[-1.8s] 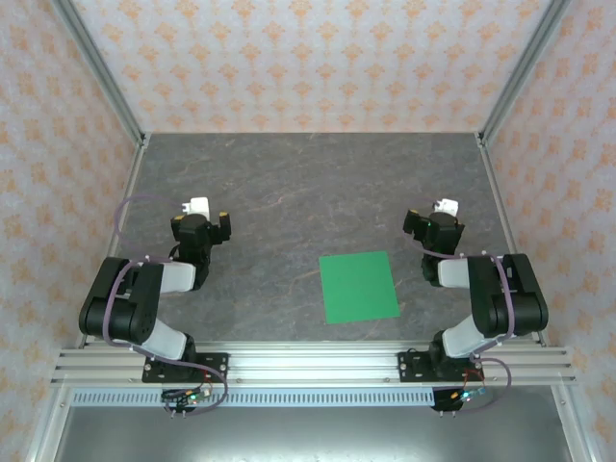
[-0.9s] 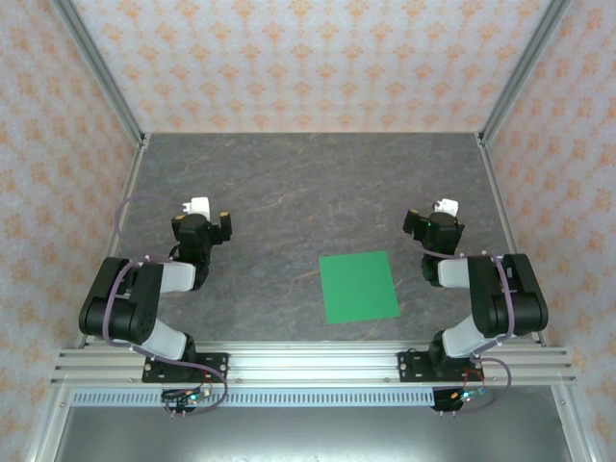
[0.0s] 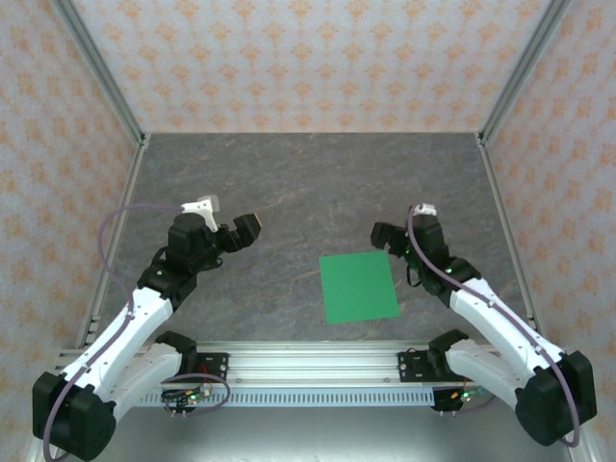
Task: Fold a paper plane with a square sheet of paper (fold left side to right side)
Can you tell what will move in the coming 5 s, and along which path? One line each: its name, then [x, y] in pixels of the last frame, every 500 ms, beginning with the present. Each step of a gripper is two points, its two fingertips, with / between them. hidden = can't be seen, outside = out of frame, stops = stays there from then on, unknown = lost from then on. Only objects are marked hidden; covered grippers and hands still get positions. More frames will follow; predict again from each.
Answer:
green paper sheet: [358, 286] [358, 286] [353, 283] [328, 259] [325, 256] [322, 253] [322, 253] [322, 251] [319, 253] [323, 247] [326, 217]
robot's left gripper: [227, 226]/[255, 218] [237, 239]/[263, 230] [236, 241]/[263, 233] [235, 243]/[262, 235] [249, 247]/[273, 238] [295, 260]/[316, 252] [296, 268]/[318, 260] [296, 269]/[317, 261] [296, 268]/[317, 260] [266, 246]/[285, 234] [263, 226]/[278, 214]
robot's right gripper: [381, 227]/[414, 234] [350, 282]/[384, 277] [341, 281]/[374, 275] [317, 257]/[349, 254] [307, 242]/[340, 239] [328, 228]/[359, 227] [325, 235]/[355, 234] [318, 244]/[346, 242] [321, 250]/[337, 249] [327, 252]/[332, 252] [334, 215]/[337, 216]

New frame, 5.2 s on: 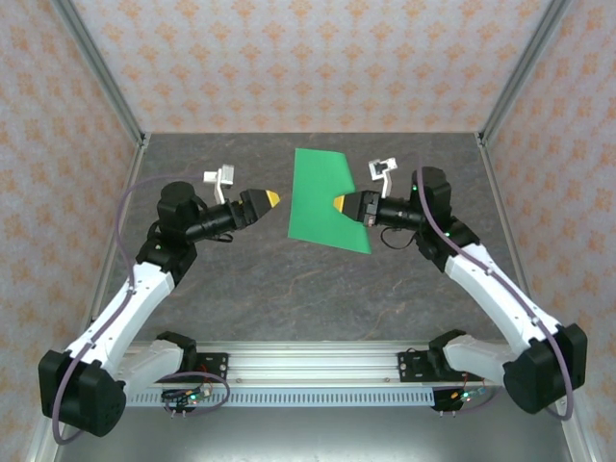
green paper sheet: [325, 200] [321, 201] [320, 217] [307, 251] [310, 255] [315, 255] [318, 255] stops
robot's left gripper: [268, 206]/[278, 198] [298, 205]/[303, 205] [299, 219]/[299, 219] [285, 255]/[285, 255] [283, 257]/[288, 256] [307, 252]/[322, 248] [309, 256]/[323, 252] [311, 255]/[320, 253] [310, 256]/[319, 253] [298, 254]/[313, 251] [300, 257]/[314, 254]
robot's right gripper: [334, 202]/[336, 202] [330, 204]/[331, 204] [337, 217]/[353, 217] [341, 245]/[353, 248] [328, 258]/[333, 260] [327, 257]/[333, 259] [337, 235]/[352, 241] [326, 237]/[336, 242] [327, 244]/[328, 244] [331, 246]/[332, 246] [329, 250]/[334, 251]

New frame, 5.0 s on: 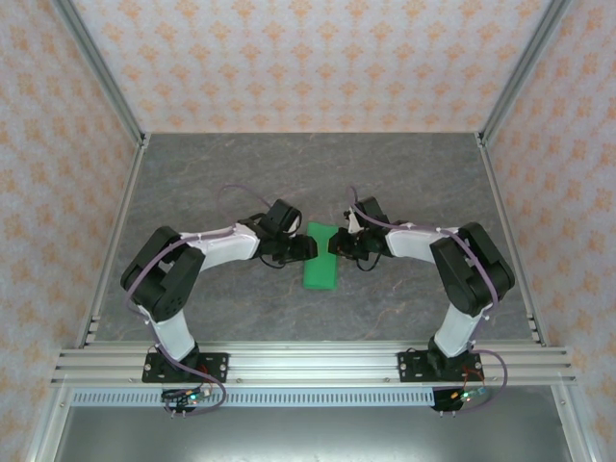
robot's right gripper: [329, 250]/[334, 251] [345, 234]/[359, 237] [353, 239]/[367, 242] [353, 240]/[367, 242] [353, 241]/[368, 244] [353, 241]/[368, 244] [353, 241]/[368, 244] [353, 241]/[367, 244] [353, 241]/[367, 244] [350, 242]/[363, 245] [336, 256]/[336, 256]

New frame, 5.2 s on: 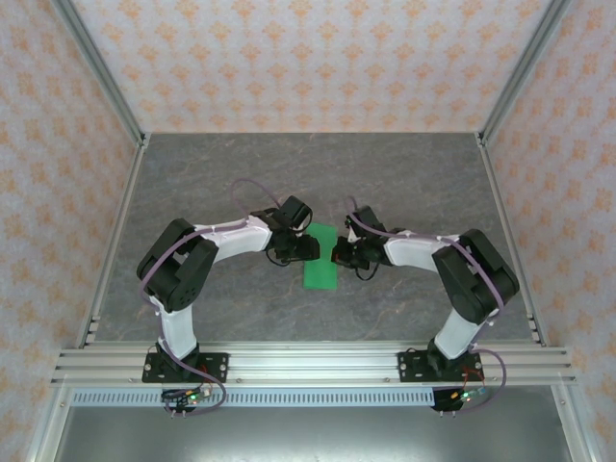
robot's left gripper: [300, 258]/[315, 257] [300, 257]/[316, 255] [310, 244]/[320, 243] [313, 255]/[319, 254] [302, 258]/[307, 256] [311, 251]/[316, 250] [315, 255]/[319, 254] [315, 256]/[319, 255] [316, 256]/[320, 255] [315, 268]/[319, 268] [323, 281]/[327, 282]
robot's right gripper: [333, 259]/[334, 259] [334, 259]/[334, 260] [334, 260]/[334, 260] [334, 260]/[334, 260] [334, 260]/[334, 260] [334, 259]/[334, 260] [333, 259]/[334, 259] [332, 231]/[333, 231] [326, 238]/[326, 238] stops

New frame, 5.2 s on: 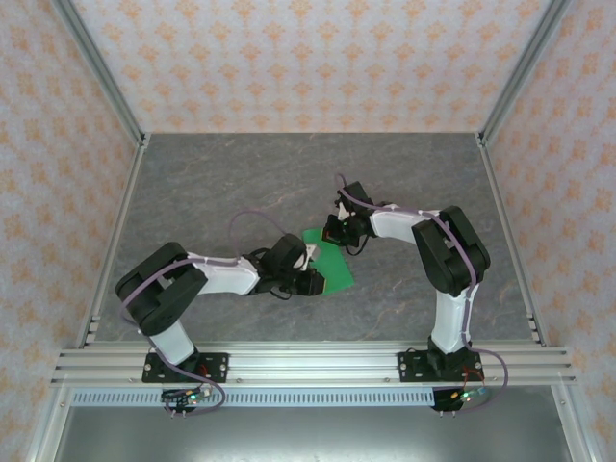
robot's left gripper: [320, 287]/[324, 287] [323, 273]/[327, 273] [326, 282]/[330, 282] [329, 288]/[332, 288] [325, 299]/[329, 300] [329, 267]/[332, 267] [327, 272]/[329, 272] [326, 272]/[329, 272] [326, 272]/[329, 272] [321, 266]/[324, 266] [311, 249]/[314, 249]
robot's right gripper: [325, 240]/[326, 240] [325, 240]/[326, 240] [325, 240]/[326, 240] [325, 240]/[326, 241] [325, 240]/[326, 241] [325, 240]/[325, 240] [327, 232]/[330, 233] [343, 237]/[344, 238] [346, 279]/[347, 279] stops

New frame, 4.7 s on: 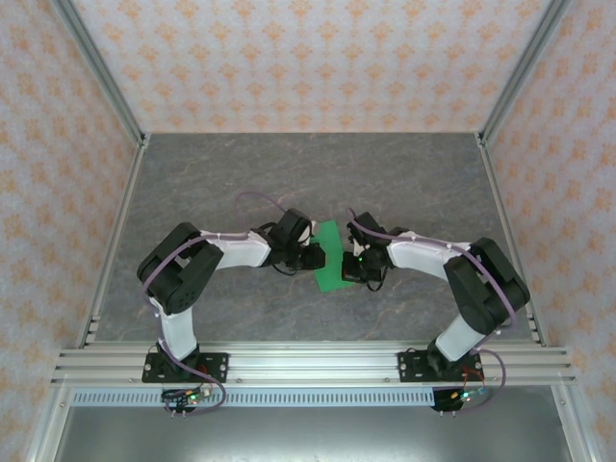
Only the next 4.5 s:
robot's left gripper: [320, 263]/[323, 263] [303, 239]/[306, 238] [312, 239]/[315, 238] [313, 246]/[315, 245] [313, 237]/[316, 236] [307, 217]/[310, 216] [293, 210]/[298, 209] [314, 257]/[318, 256] [317, 262]/[321, 262] [316, 263]/[319, 263]
robot's right gripper: [348, 279]/[348, 279] [348, 279]/[349, 279] [348, 279]/[348, 279] [348, 279]/[348, 279] [348, 279]/[349, 279] [348, 279]/[348, 279] [338, 288]/[341, 289] [356, 257]/[368, 262] [352, 261]/[363, 267] [348, 262]/[359, 269]

